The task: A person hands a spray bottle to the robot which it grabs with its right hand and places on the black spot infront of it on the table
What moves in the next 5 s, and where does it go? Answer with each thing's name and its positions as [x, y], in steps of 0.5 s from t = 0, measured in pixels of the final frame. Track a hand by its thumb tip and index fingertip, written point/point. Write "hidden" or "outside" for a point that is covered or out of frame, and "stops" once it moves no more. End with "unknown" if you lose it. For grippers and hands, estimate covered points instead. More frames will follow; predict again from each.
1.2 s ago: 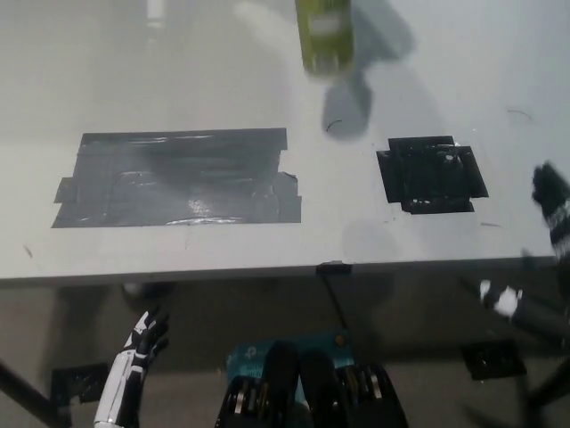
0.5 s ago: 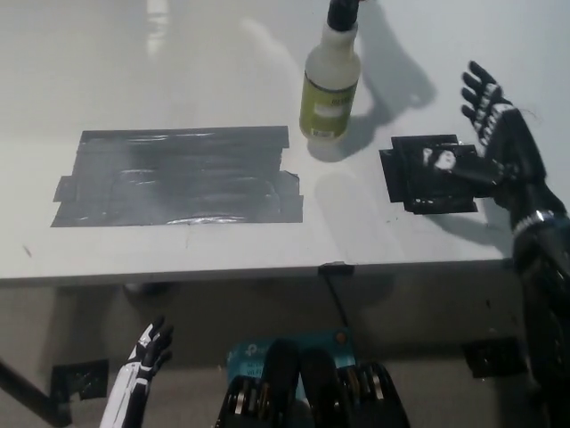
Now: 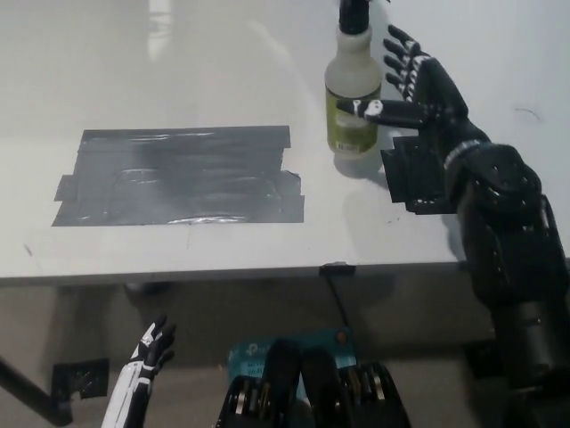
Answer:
spray bottle with green label: [354, 78] [356, 84] [344, 76] [342, 68] [355, 56] [398, 44] [467, 77] [463, 106] [447, 105] [441, 103] [442, 110]
left robot hand: [164, 316]/[175, 325] [167, 307]/[176, 317] [168, 303]/[178, 312] [169, 298]/[179, 308] [169, 293]/[180, 303] [168, 288]/[178, 297] [164, 286]/[174, 296] stops
right robot hand: [337, 104]/[389, 27] [305, 83]/[368, 10] [297, 102]/[360, 31] [301, 102]/[354, 46] [319, 80]/[365, 51] [359, 64]/[411, 46] [427, 96]/[482, 81] [424, 130]/[474, 113] [407, 127]/[458, 113] [401, 123]/[452, 111] [402, 131]/[456, 116]

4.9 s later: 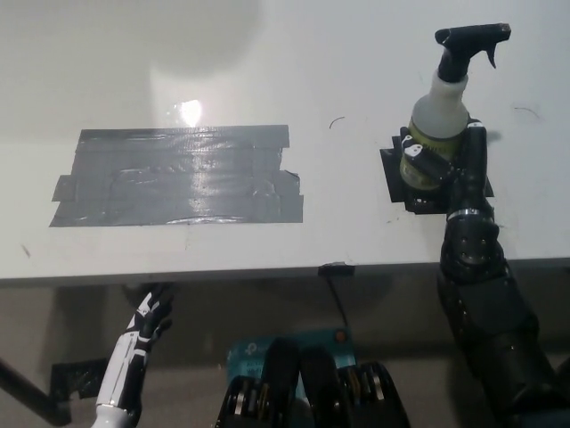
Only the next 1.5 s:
right robot hand: [403, 129]/[454, 119] [400, 140]/[462, 106] [431, 162]/[488, 98] [515, 166]/[568, 128]

